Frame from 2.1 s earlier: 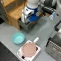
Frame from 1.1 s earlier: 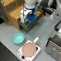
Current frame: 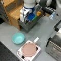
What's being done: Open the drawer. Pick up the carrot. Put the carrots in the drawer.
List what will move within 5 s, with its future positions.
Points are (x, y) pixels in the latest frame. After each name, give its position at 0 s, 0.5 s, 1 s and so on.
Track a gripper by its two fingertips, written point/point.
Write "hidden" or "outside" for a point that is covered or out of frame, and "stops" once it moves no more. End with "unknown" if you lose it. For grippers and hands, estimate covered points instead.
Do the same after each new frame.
orange toy carrot: (29, 21) (29, 21) (28, 22) (28, 23) stops
gripper: (28, 21)/(30, 19) (27, 21)/(30, 19) (27, 21)/(29, 19) (26, 23)/(30, 18) (25, 22)/(30, 18) (27, 18)/(33, 15) (33, 16)/(41, 15) (41, 15)/(49, 16) (43, 16)/(52, 16) (44, 16)/(52, 19) (44, 19)/(52, 22)

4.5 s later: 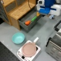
orange toy carrot: (28, 23) (28, 23) (28, 23) (28, 23) (28, 23) (28, 23) (28, 23) (28, 23) (28, 23) (27, 23) (26, 22)
gray fabric drawer: (30, 19) (30, 19) (30, 19) (30, 19) (30, 19) (30, 19) (30, 19) (30, 19) (30, 19) (30, 19) (29, 18)
gripper: (44, 16)/(52, 19) (44, 19)/(52, 22) (40, 21)/(48, 24) (37, 21)/(44, 24) (37, 23)/(44, 27) (38, 25)/(44, 28) (38, 23)/(44, 26) (39, 22)/(45, 25) (37, 21)/(43, 24) (36, 20)/(43, 24) (35, 20)/(42, 23)

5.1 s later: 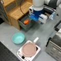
orange toy carrot: (26, 22) (26, 22) (25, 21) (24, 20) (23, 20) stops
gray fabric drawer: (29, 18) (28, 18) (27, 17) (26, 16) (25, 16) stops
gripper: (35, 20)/(41, 23) (34, 19)/(40, 23) (34, 19)/(40, 22) (32, 17)/(38, 21) (31, 17)/(37, 21) (31, 17)/(37, 21) (31, 17)/(37, 21) (31, 17)/(36, 20) (30, 17)/(36, 20) (32, 18)/(38, 21) (36, 20)/(43, 23)

